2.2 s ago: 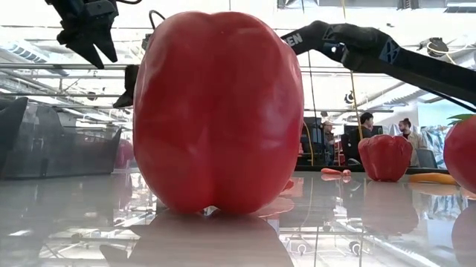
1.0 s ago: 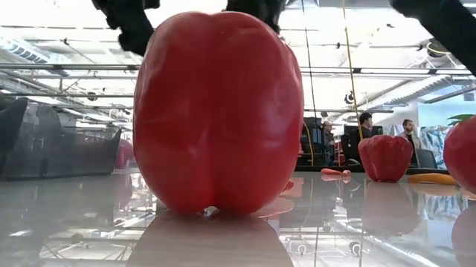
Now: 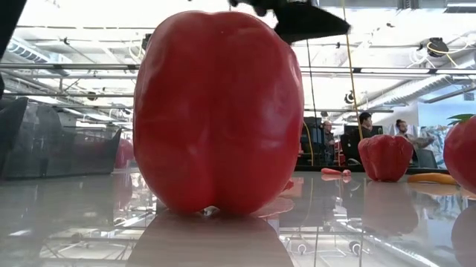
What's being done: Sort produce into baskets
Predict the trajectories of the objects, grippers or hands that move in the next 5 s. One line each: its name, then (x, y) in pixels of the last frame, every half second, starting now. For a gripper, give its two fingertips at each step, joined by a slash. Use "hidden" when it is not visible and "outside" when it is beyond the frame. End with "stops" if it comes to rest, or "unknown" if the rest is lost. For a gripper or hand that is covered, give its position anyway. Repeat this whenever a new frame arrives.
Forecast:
red tomato with green leaves: (475, 156) (475, 156) (475, 156) (475, 156) (475, 156) (475, 156) (475, 155) (470, 152) (466, 153) (464, 154) (462, 154)
robot's left gripper: (353, 26)/outside (473, 64)/outside (471, 108)/outside (459, 126)/outside (438, 148)/(469, 145) (438, 148)/(470, 144) (437, 148)/(470, 144) (431, 152)/(458, 152) (436, 151)/(467, 146) (410, 129)/(431, 119) (409, 103)/(442, 77)

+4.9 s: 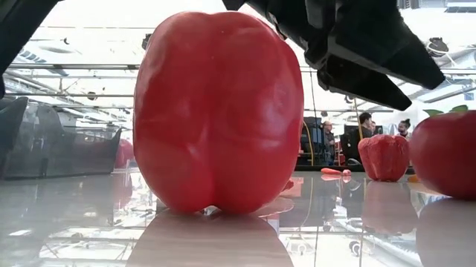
red tomato with green leaves: (462, 154) (462, 154) (462, 154) (462, 154) (464, 154) (370, 57) hidden hidden hidden (137, 122) hidden
robot's left gripper: (407, 104)/(436, 80) (412, 98)/(468, 70) (448, 122)/outside (446, 160)/outside (450, 160)/outside (358, 69)/(380, 50) (244, 53)/(252, 42) (158, 102)/(170, 100) (126, 122)/(141, 123) (124, 137)/(142, 138) (120, 140)/(143, 141)
robot's right gripper: outside outside outside outside outside outside outside (359, 61)/(359, 61) (299, 74)/(299, 74) (291, 87)/(291, 87) (294, 100)/(294, 100)

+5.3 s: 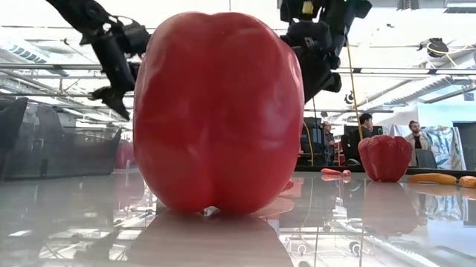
wrinkled red bell pepper: (385, 158) (385, 158) (385, 158) (385, 158) (385, 158) (332, 116) hidden (144, 86) (98, 92) (92, 100) (87, 119)
robot's left gripper: (131, 118)/(154, 116) (161, 92)/(180, 81) (164, 90)/(182, 80) (164, 90)/(182, 80) (161, 89)/(179, 78) (142, 69)/(158, 63) (110, 63)/(126, 64) (86, 66)/(104, 72) stops
robot's right gripper: (301, 106)/(301, 106) (362, 114)/(370, 117) (363, 139)/(390, 142) (366, 159)/(397, 158) (370, 161)/(398, 160) (315, 114)/(340, 123) (227, 74)/(249, 90) (127, 71)/(151, 92) (81, 75)/(107, 97) (74, 89)/(100, 103) (75, 96)/(103, 109)

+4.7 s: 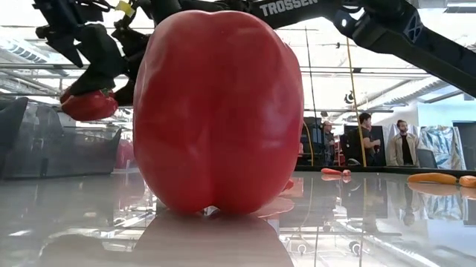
wrinkled red bell pepper: (89, 103) (86, 130) (81, 149) stops
robot's left gripper: (83, 67)/(102, 69) (83, 66)/(102, 68) (83, 66)/(102, 66) (112, 66)/(130, 59) (175, 83)/(190, 74) (227, 105)/(239, 100) (239, 132)/(253, 131) (237, 135)/(248, 135) (238, 137)/(244, 138) (241, 126)/(242, 126) (219, 50)/(220, 48)
robot's right gripper: (72, 89)/(99, 102) (76, 99)/(108, 113) (86, 81)/(117, 98) (190, 67)/(208, 81) (254, 76)/(260, 84) (297, 78)/(302, 85) (331, 94)/(332, 96) (331, 96)/(332, 98) (330, 98)/(331, 99) (330, 98)/(332, 99) (321, 92)/(323, 94)

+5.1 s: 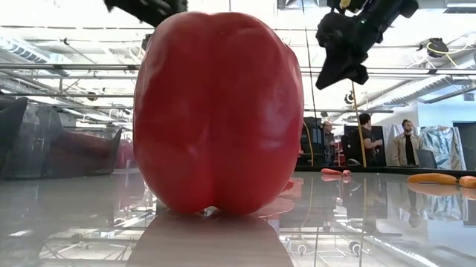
red bell pepper with green stem: hidden hidden (43, 71) (57, 97) (59, 106) (59, 111) (55, 115) (51, 117) stops
robot's left gripper: (206, 39)/(207, 37) outside (72, 29)/(73, 26) (79, 86)/(81, 84) (82, 86)/(83, 84) (83, 95)/(85, 93) (79, 100)/(90, 91) (103, 54)/(109, 37) (140, 30)/(132, 7) (189, 13)/outside outside
robot's right gripper: (315, 87)/(316, 89) (298, 71)/(299, 74) (290, 64)/(292, 68) (283, 76)/(285, 80) (283, 76)/(285, 80) (283, 76)/(285, 80) (283, 76)/(286, 80) (282, 62)/(284, 67) (336, 5)/(338, 11) outside outside

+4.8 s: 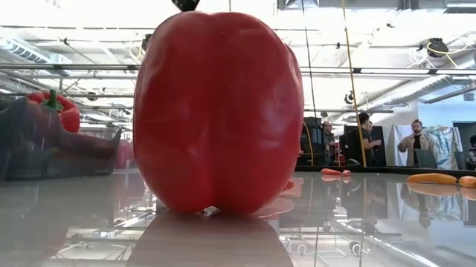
red bell pepper with green stem: (51, 117) (51, 117) (51, 117) (51, 117) (51, 117) (51, 117) (51, 117) (51, 117) (51, 118) (51, 126) (53, 139)
large smooth red bell pepper: (219, 113) (219, 113) (219, 113) (219, 113) (225, 113) (232, 93) (217, 66) (120, 31) (58, 86) (33, 116) (32, 130)
robot's left gripper: outside outside (228, 49)/outside (218, 52)/(174, 14) (227, 67)/(184, 31) (218, 59)/(202, 46) (215, 0)/outside (122, 6)/(120, 3) (65, 55)/(63, 54) (25, 104)/(23, 103) (48, 98)/(28, 87)
robot's right gripper: outside outside outside outside outside outside outside outside outside (452, 8)/(444, 38) outside/(462, 33)

